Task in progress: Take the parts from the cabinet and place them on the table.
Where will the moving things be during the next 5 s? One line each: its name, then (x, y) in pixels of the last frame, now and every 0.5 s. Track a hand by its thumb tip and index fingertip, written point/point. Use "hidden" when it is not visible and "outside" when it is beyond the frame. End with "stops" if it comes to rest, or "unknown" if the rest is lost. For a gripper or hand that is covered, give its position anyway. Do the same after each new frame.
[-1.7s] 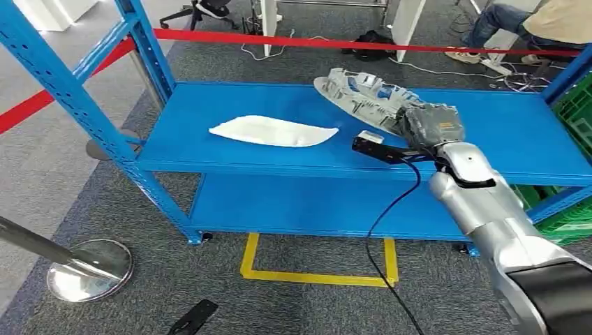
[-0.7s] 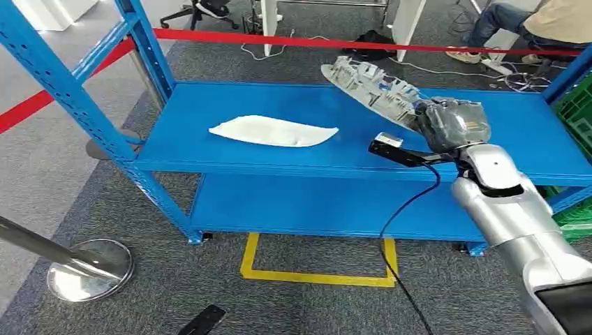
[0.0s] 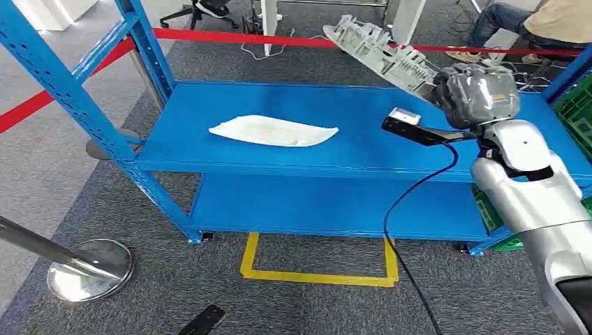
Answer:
gray plastic hubcap: (390, 65) (394, 53) (397, 41) (399, 36) (397, 41) (394, 44) (399, 47) (408, 50) (392, 58) (414, 49) (416, 50)
right robot hand: (426, 95)/(434, 76) (432, 86)/(440, 66) (438, 76)/(447, 57) (441, 72)/(449, 53) (438, 76)/(445, 57) (434, 78)/(442, 59) (435, 80)/(442, 61) (438, 83)/(446, 64) (428, 87)/(436, 68) (437, 82)/(446, 63) (439, 83)/(448, 63)

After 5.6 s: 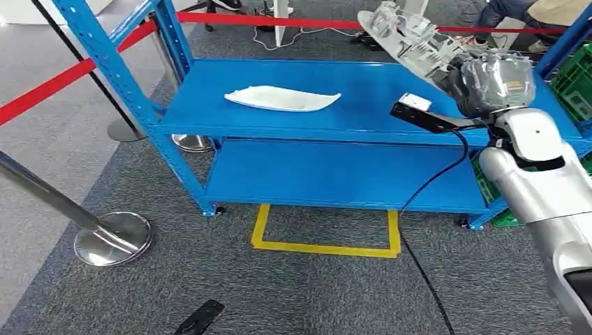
gray plastic hubcap: (418, 51) (390, 58) (416, 51) (394, 64) (401, 58) (409, 53) (416, 49) (424, 44) (447, 40) (450, 44) (465, 44)
right robot hand: (441, 83)/(450, 62) (430, 85)/(438, 67) (438, 83)/(448, 63) (432, 89)/(440, 70) (439, 86)/(446, 68) (445, 84)/(452, 66) (451, 82)/(458, 64) (457, 80)/(463, 61) (479, 79)/(486, 59) (489, 83)/(497, 64) (500, 83)/(507, 64)

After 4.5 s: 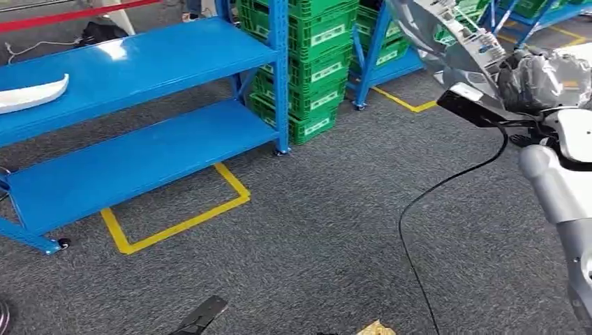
gray plastic hubcap: (450, 44) (465, 44) (480, 44) (487, 42) (488, 44) (485, 43) (481, 41) (496, 39) (483, 42) (495, 39) (475, 46)
right robot hand: (489, 83)/(497, 64) (500, 83)/(507, 64) (510, 83)/(518, 64) (507, 80)/(515, 61) (510, 82)/(517, 63) (512, 82)/(520, 63) (512, 80)/(519, 60) (512, 77)/(519, 57) (512, 80)/(519, 60) (508, 75)/(516, 56) (500, 81)/(508, 62)

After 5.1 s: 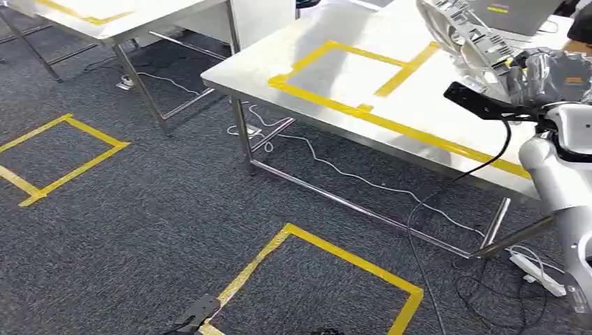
gray plastic hubcap: (472, 48) (483, 41) (479, 44) (482, 46) (479, 47) (474, 47) (472, 48) (462, 54) (452, 58) (451, 59) (456, 58)
right robot hand: (500, 82)/(507, 63) (500, 79)/(509, 59) (498, 80)/(507, 61) (500, 81)/(508, 62) (497, 82)/(506, 63) (496, 83)/(504, 63) (495, 83)/(502, 64) (488, 86)/(496, 67) (483, 88)/(490, 68) stops

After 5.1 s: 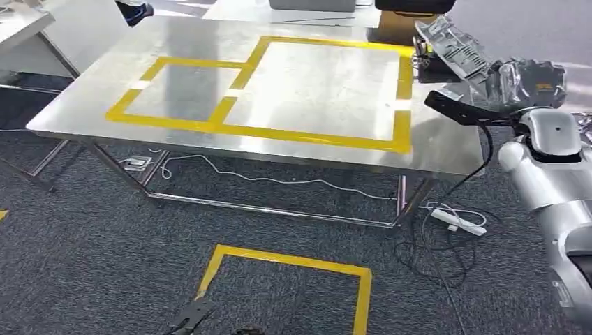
gray plastic hubcap: (461, 57) (446, 57) (447, 55) (442, 60) (440, 62) (439, 61) (416, 64) (356, 78) (358, 80) (359, 82) (362, 85)
right robot hand: (480, 88)/(488, 68) (472, 88)/(480, 68) (469, 86)/(478, 66) (467, 89)/(476, 69) (465, 90)/(473, 71) (464, 90)/(472, 70) (445, 93)/(450, 73) (389, 104)/(388, 85) stops

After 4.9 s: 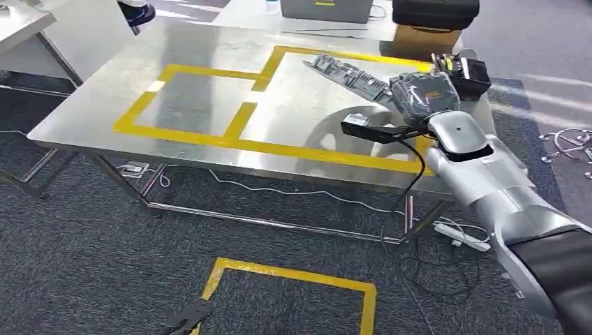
gray plastic hubcap: (360, 84) (363, 88) (362, 90) (359, 95) (357, 104) (362, 118) (365, 129) (365, 129) (367, 129) (353, 126) (361, 121)
right robot hand: (389, 103)/(389, 84) (392, 106)/(392, 87) (391, 108)/(390, 88) (387, 110)/(383, 88) (381, 113)/(374, 86) (378, 115)/(371, 78) (375, 118)/(368, 73) (375, 122)/(366, 81) stops

